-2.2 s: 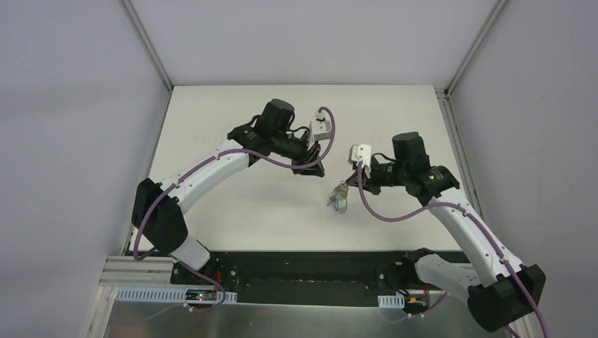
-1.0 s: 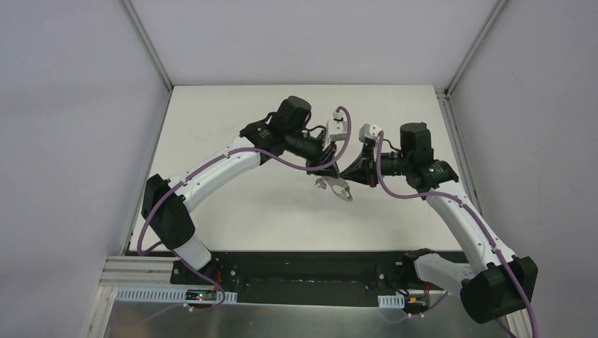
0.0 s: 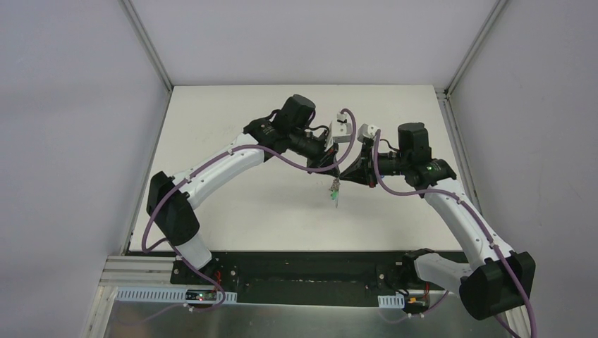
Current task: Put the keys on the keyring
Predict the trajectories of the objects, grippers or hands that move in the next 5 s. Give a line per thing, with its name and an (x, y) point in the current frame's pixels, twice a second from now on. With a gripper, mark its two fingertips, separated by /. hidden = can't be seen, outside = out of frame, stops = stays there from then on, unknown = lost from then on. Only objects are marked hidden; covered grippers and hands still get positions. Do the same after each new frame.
metal keyring plate with keys: (335, 192) (338, 186) (342, 175) (343, 175) (342, 170) (338, 166) (337, 169) (338, 167) (338, 167) (342, 166) (343, 168)
left gripper: (339, 176)/(337, 177) (343, 169)/(341, 170) (345, 156)/(344, 157) (346, 155)/(345, 157) (346, 152)/(345, 154) stops
right gripper: (339, 176)/(340, 178) (344, 169)/(345, 172) (348, 160)/(349, 163) (349, 156)/(349, 159) (349, 154)/(350, 157) (350, 154)/(350, 157) (347, 146)/(347, 150) stops

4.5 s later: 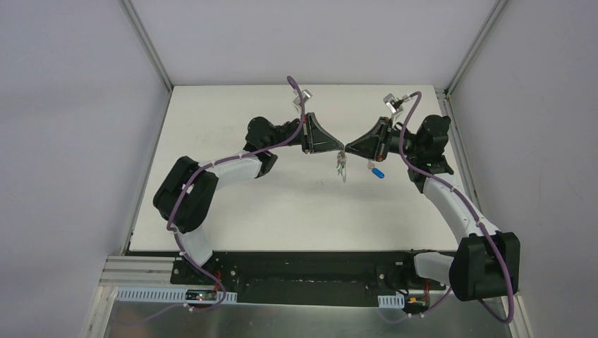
metal keyring plate with keys: (342, 166) (344, 169) (346, 186) (345, 192) (358, 192) (376, 180) (375, 196) (373, 195) (372, 193) (371, 191) (367, 190)
key with blue tag: (377, 171) (377, 171) hidden hidden hidden (377, 171) (377, 171) (355, 176) (332, 182) (312, 187) (312, 187)
left gripper: (345, 147)/(344, 149) (343, 150)/(342, 152) (330, 158)/(327, 160) (316, 165)/(306, 167) (318, 164)/(304, 164) (344, 157)/(329, 152) (383, 151)/(369, 155) (364, 161)/(350, 165) (341, 172)/(328, 176) (320, 182)/(307, 184) (309, 182)/(295, 180)
right gripper: (345, 147)/(346, 150) (345, 149)/(346, 152) (346, 166)/(347, 169) (347, 180)/(348, 183) (358, 186)/(359, 188) (380, 172)/(381, 175) (386, 182)/(387, 185) (384, 181)/(385, 184) (383, 179)/(384, 182) (381, 177)/(382, 180) (376, 176)/(376, 179)

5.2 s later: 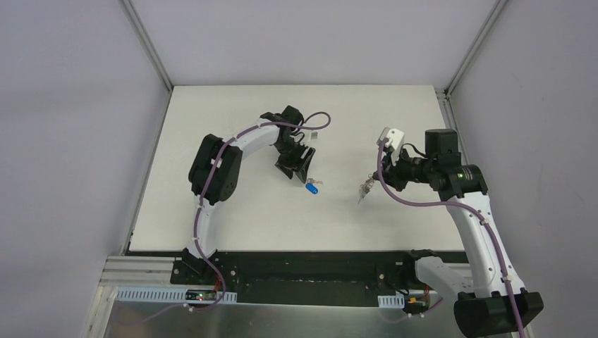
metal keyring plate with keys: (366, 190) (367, 190) (366, 190) (366, 191) (362, 191) (346, 193) (335, 197) (335, 205) stops
key with blue tag: (312, 187) (312, 187) (314, 188) (315, 189) (311, 175) (314, 167) (320, 179) (323, 188) (324, 190) (324, 193) (324, 196)
left gripper: (306, 182)/(291, 178) (309, 180)/(301, 179) (310, 183)/(307, 183) (311, 185)/(308, 185) (311, 171)/(310, 172) (316, 160)/(314, 161) (322, 171)/(320, 172) (325, 182)/(323, 182) (326, 185)/(324, 186) (326, 188)/(324, 189) (325, 191)/(323, 192)
right gripper: (374, 176)/(375, 178) (374, 176)/(375, 179) (374, 176)/(375, 179) (374, 176)/(375, 179) (368, 176)/(369, 179) (351, 177)/(352, 180) (338, 181)/(339, 183) (337, 189)/(338, 192) (336, 193)/(337, 196) stops

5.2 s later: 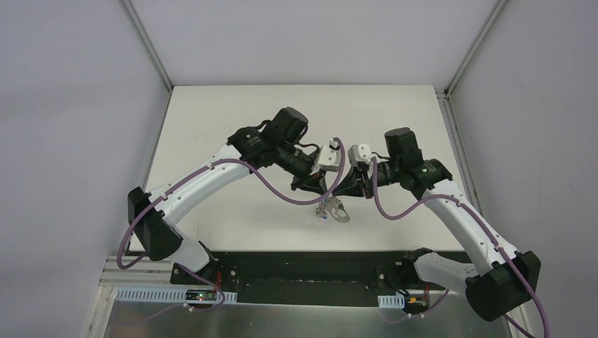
metal keyring plate with keys: (335, 209) (332, 211) (330, 213) (328, 211) (331, 210) (335, 207) (337, 202) (337, 196) (335, 196) (332, 198) (331, 200)
right gripper: (332, 192)/(333, 195) (332, 194)/(333, 197) (333, 195)/(334, 198) (331, 193)/(332, 196) (331, 191)/(332, 194) (332, 188)/(333, 190) (332, 183)/(333, 185) stops

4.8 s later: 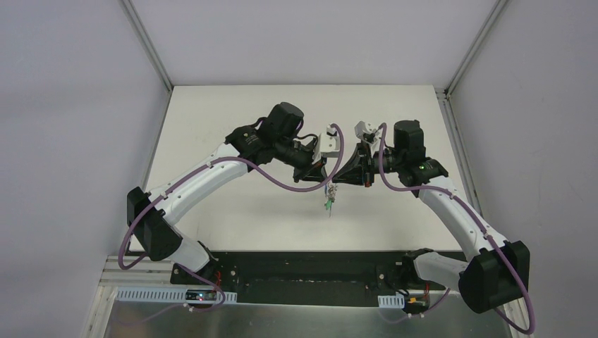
metal keyring plate with keys: (331, 200) (332, 199) (335, 198) (339, 194) (341, 190) (340, 188) (334, 187) (330, 186) (331, 185) (332, 188) (332, 195)
key with blue tag: (326, 190) (326, 189) (326, 190) (326, 189) (326, 188) (327, 186) (331, 183) (334, 181) (335, 181) (335, 185) (335, 194)
right gripper: (332, 179)/(333, 182) (332, 179)/(333, 182) (332, 178)/(333, 181) (333, 176)/(334, 178) (334, 172)/(335, 175) (335, 170)/(336, 172) stops

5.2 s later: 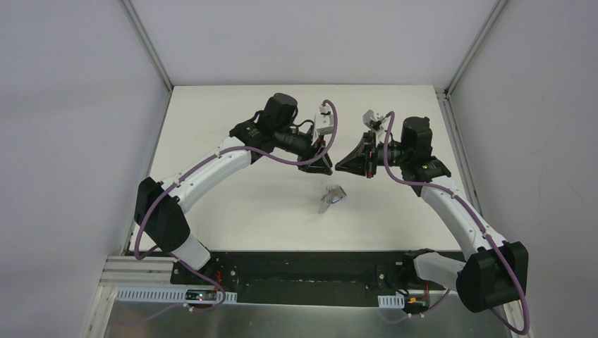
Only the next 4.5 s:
metal keyring plate with keys: (332, 198) (309, 204) (293, 208) stops
key with blue tag: (335, 199) (300, 204) (277, 208) stops
left gripper: (333, 173)/(329, 175) (304, 177)/(297, 178) (268, 177)/(259, 178) (229, 168)/(220, 170) stops
right gripper: (335, 166)/(335, 170) (327, 175)/(325, 184) (309, 185)/(308, 200) (276, 204)/(283, 213) (274, 209)/(280, 217) (277, 212)/(282, 218) stops

